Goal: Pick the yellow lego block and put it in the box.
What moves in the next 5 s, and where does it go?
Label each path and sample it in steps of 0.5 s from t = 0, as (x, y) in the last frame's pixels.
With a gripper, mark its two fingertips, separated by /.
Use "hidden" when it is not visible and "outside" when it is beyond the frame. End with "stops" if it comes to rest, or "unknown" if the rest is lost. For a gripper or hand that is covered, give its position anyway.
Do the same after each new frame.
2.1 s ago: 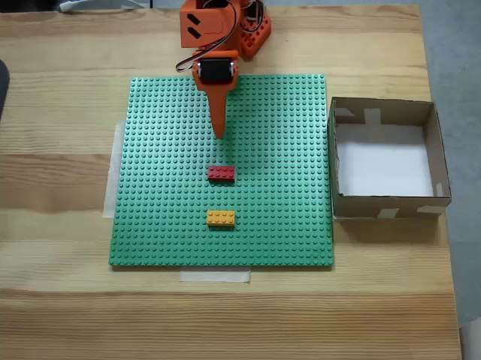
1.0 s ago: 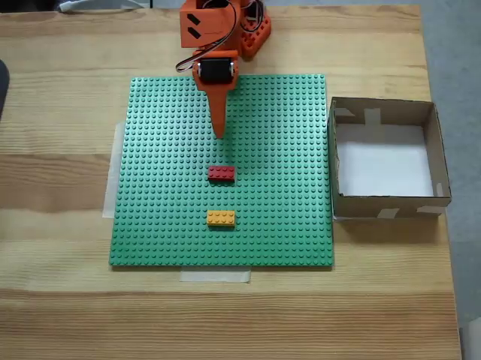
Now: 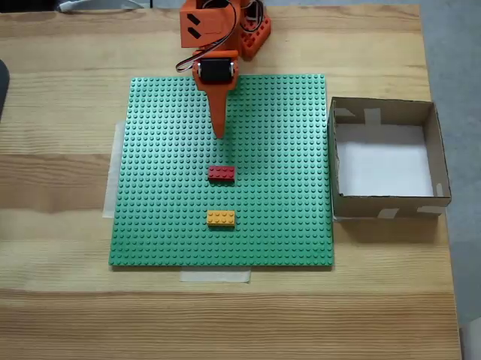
orange robot gripper: (219, 137)/(219, 133) (219, 137)/(219, 133) (219, 137)/(219, 133) (219, 137)/(219, 133) (218, 137)/(218, 133) (216, 133)/(216, 130) (211, 120)/(212, 118) (207, 130)/(208, 127) (206, 156)/(207, 152) (210, 185)/(210, 181) (210, 217)/(210, 209)

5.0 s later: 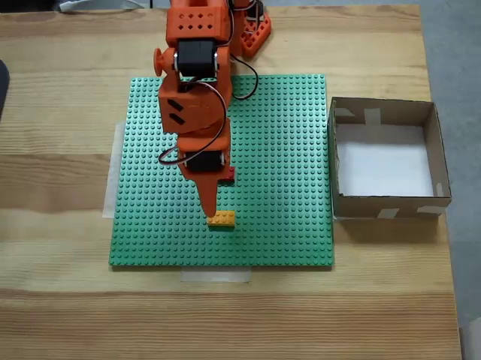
orange robot gripper: (210, 217)/(210, 209) (222, 224)/(221, 208) (226, 223)/(225, 207) (226, 223)/(224, 206) (223, 224)/(222, 206) (221, 228)/(220, 207) (221, 230)/(220, 206) (220, 230)/(219, 207) (217, 230)/(216, 207) (214, 230)/(214, 207) (212, 230)/(212, 208)

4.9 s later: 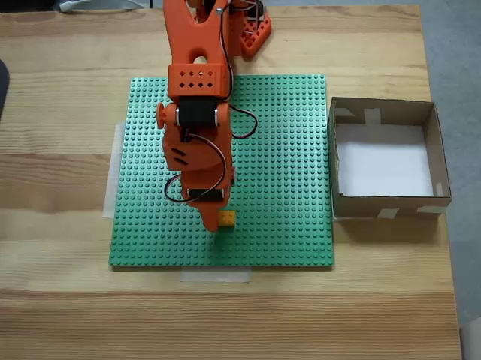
yellow lego block: (221, 218) (221, 217) (221, 216) (221, 214) (221, 209) (217, 195) (235, 168) (270, 141) (323, 120) (355, 126) (392, 123)
orange robot gripper: (212, 230)/(212, 208) (215, 228)/(214, 208) (217, 225)/(217, 208) (219, 222)/(219, 207) (219, 218)/(219, 202) (216, 202)/(216, 189) (236, 173)/(234, 162) (273, 145)/(268, 135) (329, 121)/(320, 114) (362, 128)/(349, 120) (401, 126)/(384, 119)

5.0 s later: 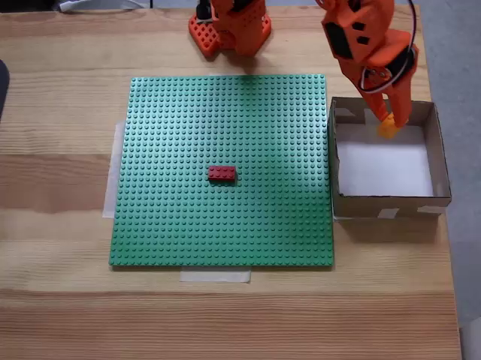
yellow lego block: (392, 123) (398, 141) (402, 146) (406, 148) (410, 150) (398, 161) (389, 166) (389, 162) (379, 153) (373, 149) (375, 158)
orange robot gripper: (401, 126)/(384, 119) (407, 144)/(391, 136) (412, 150)/(396, 142) (416, 152)/(400, 144) (420, 155)/(404, 147) (408, 166)/(392, 158) (399, 170)/(384, 162) (398, 166)/(382, 158) (389, 157)/(372, 149) stops

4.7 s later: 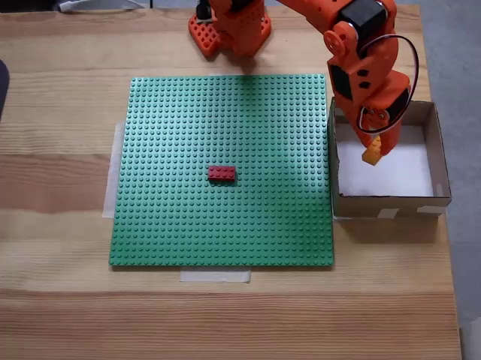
yellow lego block: (374, 150) (375, 163) (376, 177) (377, 184) stops
orange robot gripper: (384, 155)/(368, 146) (388, 156)/(370, 149) (392, 158)/(372, 151) (359, 153)/(343, 146) (271, 138)/(266, 129) (228, 127)/(228, 119) (219, 130)/(219, 125) (217, 133)/(217, 129) (216, 136)/(217, 132) stops

